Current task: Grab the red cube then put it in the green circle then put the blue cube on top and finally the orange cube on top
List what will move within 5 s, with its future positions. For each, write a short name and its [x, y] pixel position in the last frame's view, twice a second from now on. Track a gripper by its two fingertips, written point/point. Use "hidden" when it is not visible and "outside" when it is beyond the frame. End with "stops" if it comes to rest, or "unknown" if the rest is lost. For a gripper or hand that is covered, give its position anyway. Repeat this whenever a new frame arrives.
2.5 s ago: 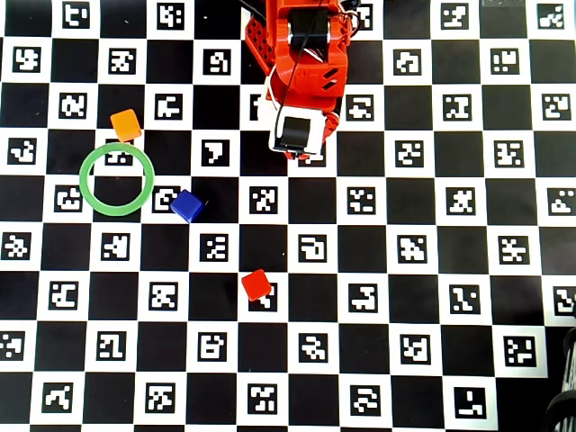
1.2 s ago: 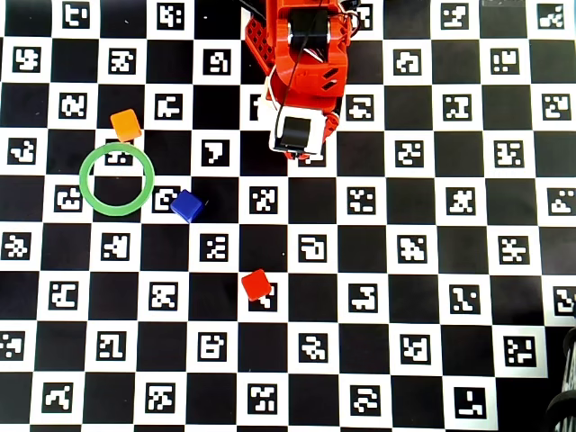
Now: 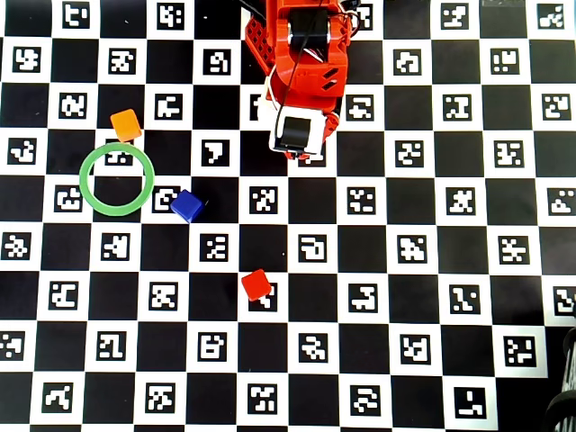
red robot gripper: [292, 156]/[299, 158] [292, 155]/[299, 157] [301, 158]/[309, 166] [305, 199]/[314, 237] [281, 249]/[286, 301] [270, 266]/[273, 323] [264, 273]/[267, 334] [259, 274]/[271, 336] [254, 274]/[275, 337] [253, 270]/[273, 324] [254, 263]/[267, 301]

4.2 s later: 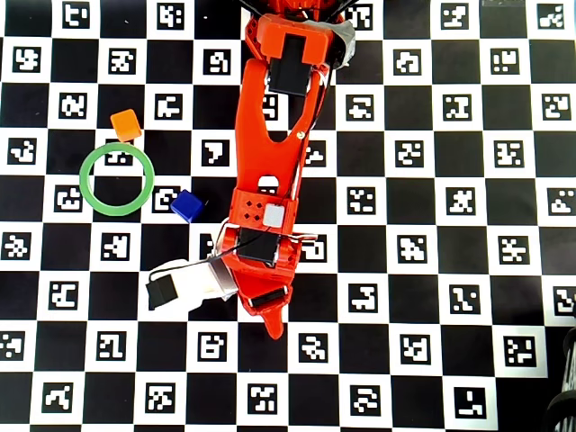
red robot gripper: [252, 274]/[276, 337] [253, 267]/[271, 315] [254, 260]/[265, 292] [210, 224]/[214, 253] [138, 171]/[138, 201] [112, 154]/[112, 184] [113, 162]/[115, 192] [111, 168]/[112, 198] [112, 169]/[113, 199] [113, 169]/[115, 200] [113, 168]/[116, 205]

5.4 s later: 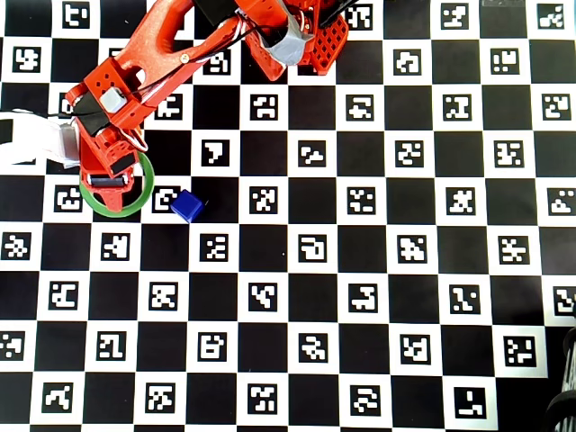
red robot gripper: [113, 167]/[116, 212] [107, 162]/[109, 208] [102, 150]/[102, 198] [121, 147]/[121, 197] [154, 163]/[154, 212] [186, 188]/[187, 240] [189, 193]/[190, 246] [187, 195]/[188, 249] [188, 195]/[181, 248] [190, 195]/[169, 247] [193, 195]/[158, 246]

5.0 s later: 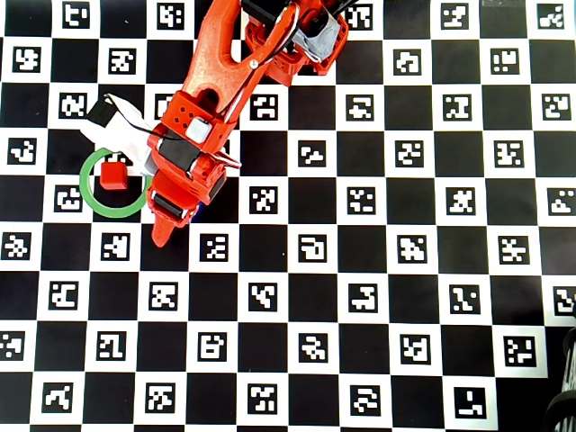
blue cube: [186, 206] [186, 206] [183, 200] [165, 186] hidden hidden [110, 168] stops
red robot gripper: [193, 195]/[158, 246] [193, 194]/[168, 231] [189, 189]/[174, 213] [159, 170]/[149, 197] [116, 151]/[117, 181] [104, 158]/[103, 187] [107, 160]/[106, 191] [108, 161]/[107, 193] [103, 152]/[103, 197] [106, 127]/[102, 172] [127, 106]/[123, 152]

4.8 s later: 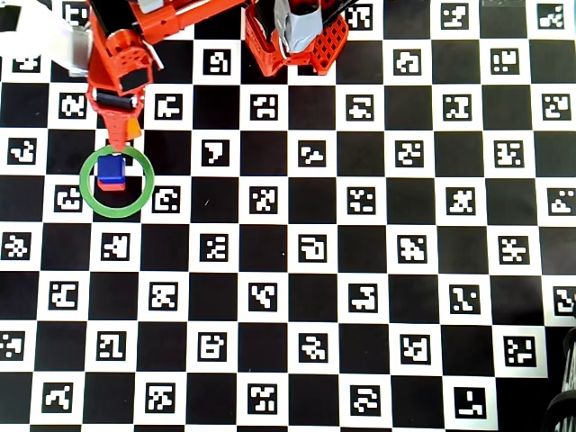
orange cube: [126, 125] [126, 125] [126, 125] [126, 125] [126, 125] hidden hidden hidden hidden hidden [104, 160]
red robot gripper: [122, 106]/[118, 151] [132, 106]/[128, 152] [129, 107]/[125, 153] [125, 111]/[126, 158] [123, 112]/[130, 160] [122, 112]/[135, 157] [122, 112]/[133, 146] [121, 115]/[129, 141] [112, 131]/[116, 160] [103, 147]/[102, 179] [100, 158]/[97, 191]

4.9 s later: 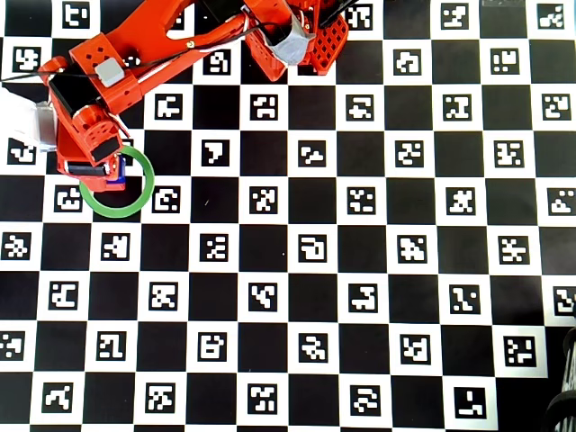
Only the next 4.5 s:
red robot gripper: [100, 158]/[96, 192] [101, 156]/[98, 188] [101, 157]/[98, 189] [101, 157]/[99, 204] [96, 149]/[93, 201] [203, 188]/[199, 241] [278, 186]/[283, 205] [286, 173]/[295, 180] [283, 162]/[293, 164] [283, 157]/[292, 158]

